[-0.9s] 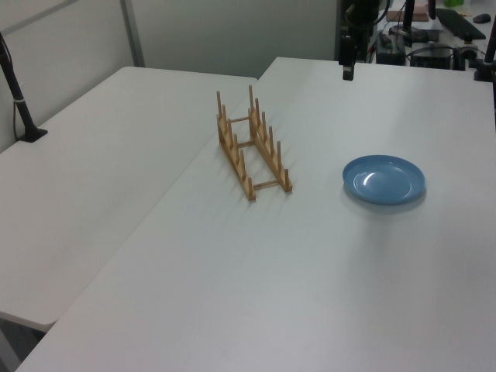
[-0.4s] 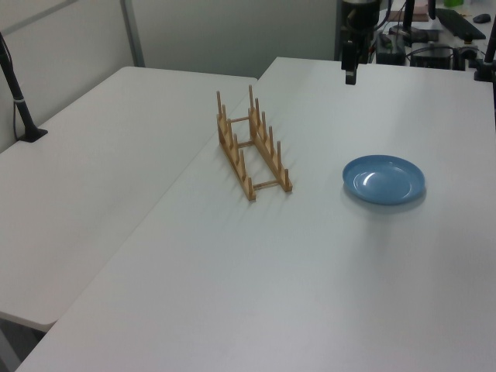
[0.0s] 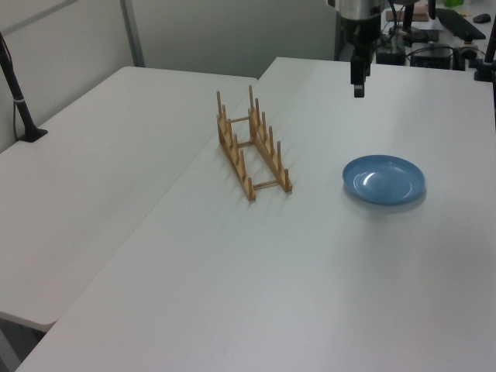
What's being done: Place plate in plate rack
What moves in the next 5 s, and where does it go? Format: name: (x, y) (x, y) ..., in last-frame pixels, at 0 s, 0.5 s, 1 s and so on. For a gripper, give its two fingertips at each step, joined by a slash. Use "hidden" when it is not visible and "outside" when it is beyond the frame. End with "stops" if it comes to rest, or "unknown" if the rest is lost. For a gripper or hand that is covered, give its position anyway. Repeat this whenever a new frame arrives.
blue plate: (384, 180) (384, 180) (384, 180) (383, 180) (350, 160) (312, 109) (271, 86) (248, 84) (240, 91) (238, 104) (241, 115)
gripper: (364, 77)/(359, 96) (367, 107)/(371, 122) (369, 150)/(372, 157) (368, 159)/(370, 162) (348, 134)/(348, 135) (323, 79)/(323, 80) (294, 55)/(293, 56) (278, 59)/(276, 60) (268, 66)/(266, 67) (262, 71)/(261, 72) (264, 87)/(262, 90)

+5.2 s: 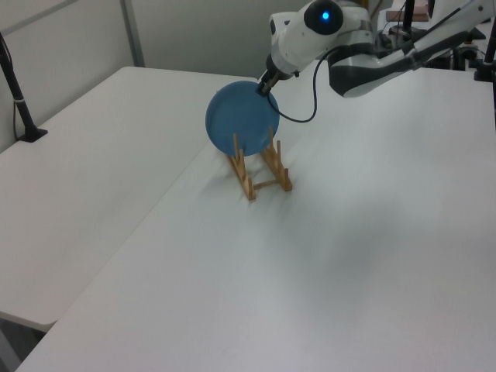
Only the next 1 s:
gripper: (267, 80)/(260, 91) (283, 72)/(262, 93) (322, 77)/(306, 95)

